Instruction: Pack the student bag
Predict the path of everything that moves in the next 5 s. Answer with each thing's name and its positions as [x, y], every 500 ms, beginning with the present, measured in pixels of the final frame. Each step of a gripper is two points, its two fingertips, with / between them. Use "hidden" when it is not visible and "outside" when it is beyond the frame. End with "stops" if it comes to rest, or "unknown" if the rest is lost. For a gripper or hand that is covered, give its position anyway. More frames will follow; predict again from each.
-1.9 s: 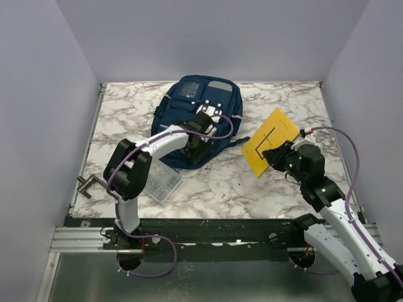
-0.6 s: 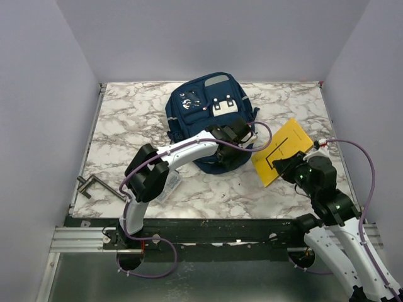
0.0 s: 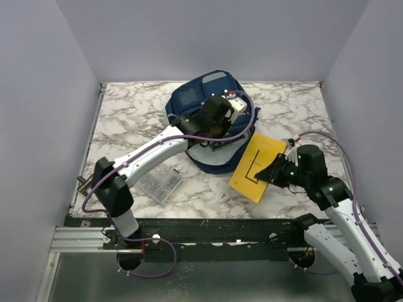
navy blue backpack: [212, 121] [210, 128] stops
yellow book: [258, 167] [230, 169] [229, 168] [227, 166] [222, 157] [221, 152] [219, 146] [217, 144] [214, 147] stops
robot's left gripper: [223, 134]/[223, 134] [228, 134]/[228, 134] [228, 136]/[228, 136] [231, 139]/[231, 139] [228, 140]/[228, 140] [224, 137]/[224, 137] [224, 137]/[224, 137] [224, 139]/[224, 139] [222, 141]/[222, 141] [220, 144]/[220, 144] [222, 145]/[222, 145]
robot's right gripper: [256, 176]/[258, 177] [234, 175]/[235, 176] [241, 163]/[258, 169] [237, 185]/[242, 195] [237, 174]/[237, 175] [237, 152]/[237, 153] [231, 144]/[231, 145] [238, 152]/[242, 159] [258, 137]/[263, 144] [255, 139]/[259, 145] [220, 168]/[221, 169]

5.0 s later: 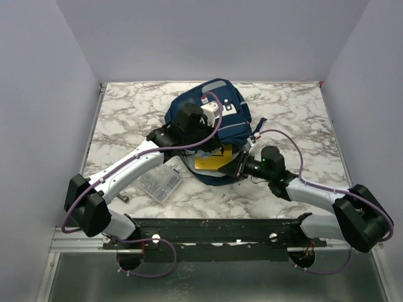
navy blue backpack: [212, 131] [212, 131] [211, 131] [211, 131] [210, 131] [210, 131] [210, 131] [210, 131] [210, 130] [217, 118] [220, 109]
robot's left gripper: [222, 145]/[222, 145] [222, 145]/[222, 145] [220, 153]/[220, 153] [221, 157]/[221, 157] [218, 162]/[225, 164] [173, 144]/[187, 140] [167, 154]/[180, 149] [172, 156]/[185, 152] [159, 147]/[172, 140] [174, 143]/[180, 140] [179, 148]/[186, 144]
robot's right gripper: [219, 169]/[220, 169] [216, 169]/[216, 169] [230, 141]/[230, 141] [258, 146]/[261, 148] [237, 144]/[248, 151] [227, 163]/[239, 171] [231, 168]/[243, 179] [231, 164]/[243, 177] [232, 167]/[232, 168] [246, 135]/[246, 136] [251, 113]/[251, 115]

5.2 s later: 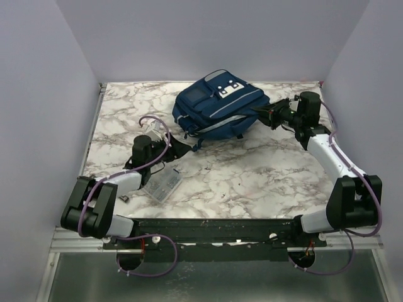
navy blue backpack: [220, 106] [222, 104] [224, 103] [225, 104] [227, 112] [226, 119] [218, 114] [216, 117] [216, 121] stops
robot's left gripper: [182, 149]/[191, 146] [189, 137]/[198, 137] [195, 136]/[201, 136] [198, 136]/[198, 136] [199, 144]/[199, 144] [221, 162]/[221, 162] [219, 151]/[219, 151] [223, 174]/[223, 174] [208, 175]/[215, 175] [193, 168]/[201, 166] [196, 167]/[203, 163]
robot's right gripper: [252, 110]/[252, 112] [257, 105]/[257, 106] [258, 99]/[258, 101] [258, 99]/[258, 101] [263, 121]/[264, 122] [261, 133]/[262, 134] [240, 133]/[242, 134] [234, 157]/[249, 162] [221, 176]/[237, 179] [218, 172]/[230, 173] [218, 169]/[228, 169]

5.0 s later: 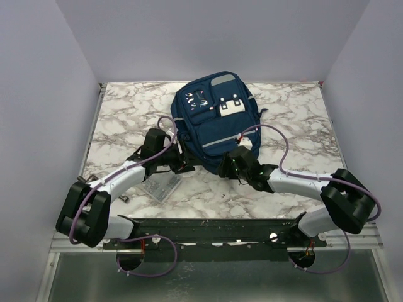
robot's left gripper: [196, 168]/[203, 163] [199, 167]/[204, 166] [201, 167]/[204, 167] [202, 174]/[209, 161] [204, 167]/[209, 154] [208, 161]/[210, 157] [198, 154]/[198, 154] [190, 150]/[190, 150] [187, 138]/[198, 142] [215, 148]/[222, 161] [222, 154]/[226, 161]
robot's right gripper: [218, 169]/[228, 169] [221, 168]/[221, 168] [221, 169]/[221, 169] [220, 171]/[220, 171] [220, 171]/[220, 171] [221, 171]/[221, 171] [226, 172]/[226, 172] [240, 157]/[240, 157] [239, 159]/[239, 159] stops

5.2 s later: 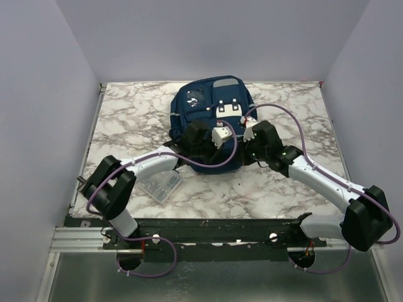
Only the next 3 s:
navy blue backpack: [212, 125] [208, 125] [203, 128] [206, 123] [212, 124] stops
robot's left gripper: [222, 157]/[222, 157] [209, 148]/[209, 149] [195, 148]/[195, 149] [209, 143]/[210, 143] [225, 136]/[233, 140] [151, 108]/[174, 129] [98, 115]/[130, 135]
robot's right gripper: [236, 157]/[236, 157] [244, 150]/[244, 150] [249, 143]/[249, 143] [255, 137]/[263, 138] [273, 116]/[291, 119] [296, 115]/[320, 116] [340, 117]/[368, 120]

